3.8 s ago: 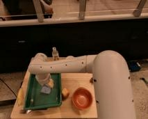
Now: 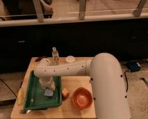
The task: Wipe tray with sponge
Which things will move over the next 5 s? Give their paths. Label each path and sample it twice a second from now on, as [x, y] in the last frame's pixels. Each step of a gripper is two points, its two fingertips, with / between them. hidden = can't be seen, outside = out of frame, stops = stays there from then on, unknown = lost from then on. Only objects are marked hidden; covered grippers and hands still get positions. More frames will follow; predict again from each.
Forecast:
blue sponge: [49, 92] [45, 91] [43, 94] [46, 98] [48, 92] [45, 93] [47, 96] [52, 95] [48, 93] [43, 92] [42, 91]
robot's right gripper: [48, 91]/[47, 90] [45, 87]/[44, 87] [40, 94]/[39, 94] [47, 97]/[46, 97] [49, 90]/[48, 90] [41, 92]/[40, 92] [45, 98]/[44, 98] [52, 92]/[51, 92] [44, 89]/[43, 89] [40, 91]/[39, 91] [39, 91]/[38, 91]

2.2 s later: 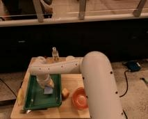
blue sponge: [48, 90] [42, 96] [50, 96] [50, 94] [46, 93] [42, 91] stops
robot's right gripper: [46, 89]/[45, 89] [40, 96]/[39, 96] [48, 96]/[47, 96] [51, 90]/[50, 90] [40, 90]/[39, 90] [39, 91]/[38, 91] stops

